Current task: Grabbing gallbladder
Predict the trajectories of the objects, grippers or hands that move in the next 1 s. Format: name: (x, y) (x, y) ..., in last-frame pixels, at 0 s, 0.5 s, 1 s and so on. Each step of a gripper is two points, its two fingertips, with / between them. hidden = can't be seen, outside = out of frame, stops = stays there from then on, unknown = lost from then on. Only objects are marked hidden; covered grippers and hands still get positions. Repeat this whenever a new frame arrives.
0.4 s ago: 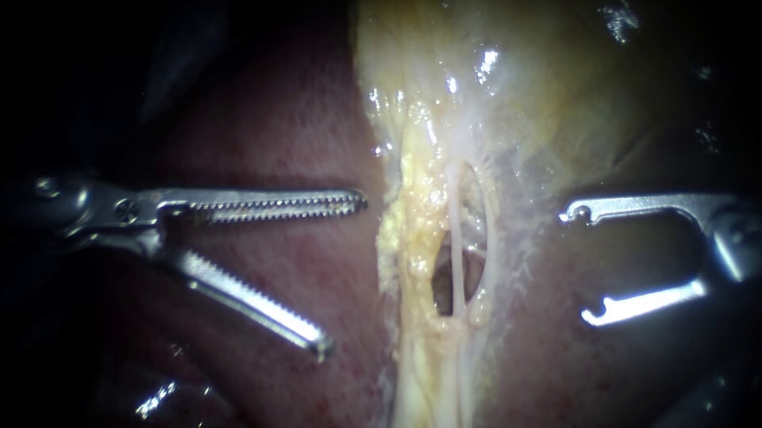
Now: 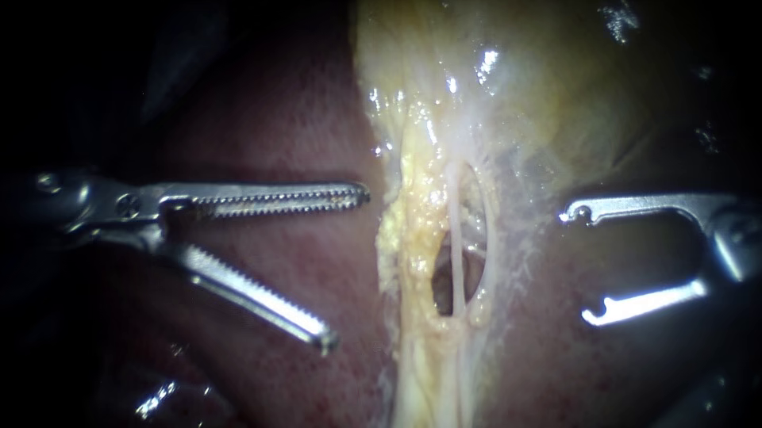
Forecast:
left gripper: (368, 194)/(332, 346) (392, 174)/(366, 306) (402, 181)/(388, 277)

